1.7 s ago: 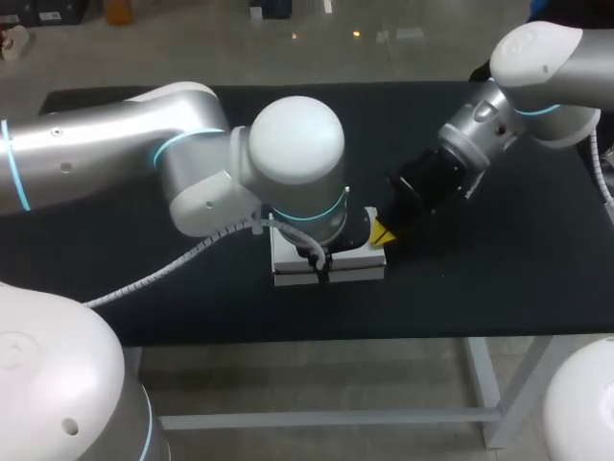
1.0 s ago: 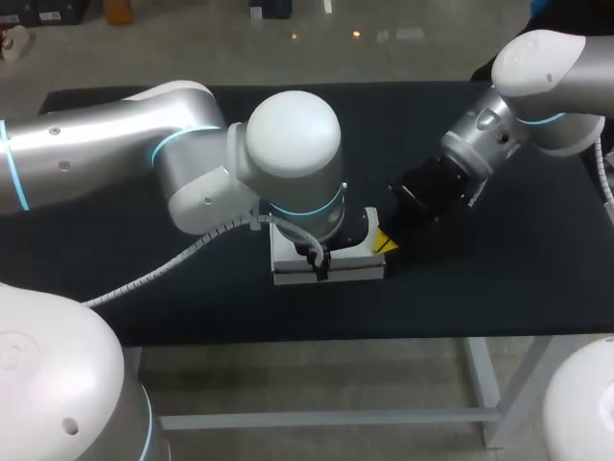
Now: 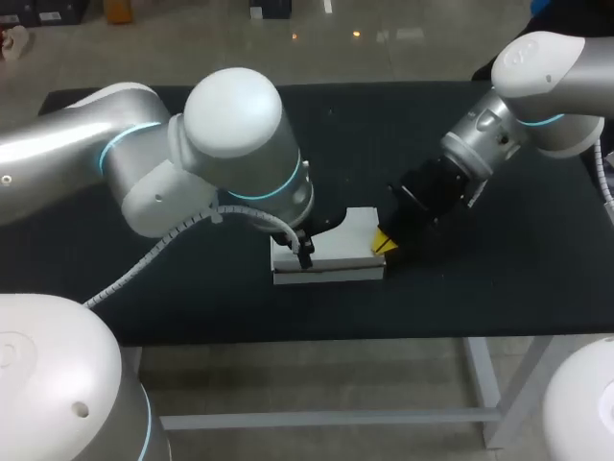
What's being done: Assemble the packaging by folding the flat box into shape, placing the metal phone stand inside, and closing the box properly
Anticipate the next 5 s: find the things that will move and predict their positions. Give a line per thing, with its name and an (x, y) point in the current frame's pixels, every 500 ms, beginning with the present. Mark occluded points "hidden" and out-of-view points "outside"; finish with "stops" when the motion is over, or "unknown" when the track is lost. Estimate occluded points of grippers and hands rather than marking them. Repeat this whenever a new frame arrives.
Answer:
robot's left gripper: (304, 244) (287, 238) (288, 245) (284, 248) (283, 258) (284, 256) (285, 253) (286, 258) (294, 254) (300, 258) (302, 264)
robot's right gripper: (381, 249) (380, 248) (380, 249) (380, 251) (380, 254) (380, 252) (382, 246) (381, 255) (385, 233) (409, 193) (430, 181)

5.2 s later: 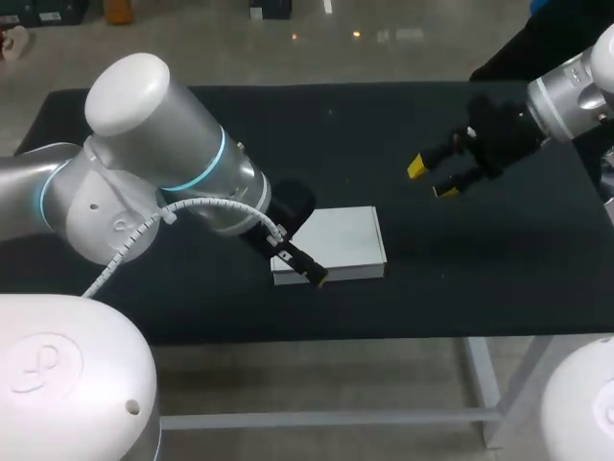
white cardboard box: (328, 246) (328, 246) (328, 246) (328, 246) (327, 243) (326, 239) (324, 236) (319, 212) (315, 189) (315, 170) (312, 152)
robot's left gripper: (302, 263) (316, 280) (331, 293) (334, 300) (338, 304) (336, 287) (330, 267) (320, 241) (315, 214) (317, 195) (313, 174)
robot's right gripper: (431, 182) (454, 169) (475, 165) (480, 166) stops

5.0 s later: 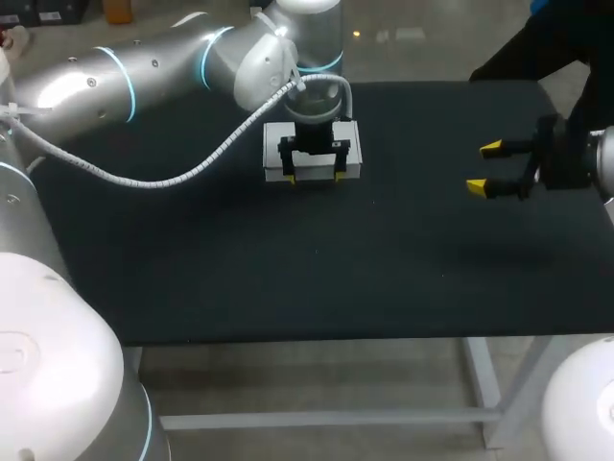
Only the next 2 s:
white cardboard box: (312, 152) (307, 135) (304, 128) stops
robot's left gripper: (313, 174) (306, 156) (303, 149) (293, 152) (270, 167)

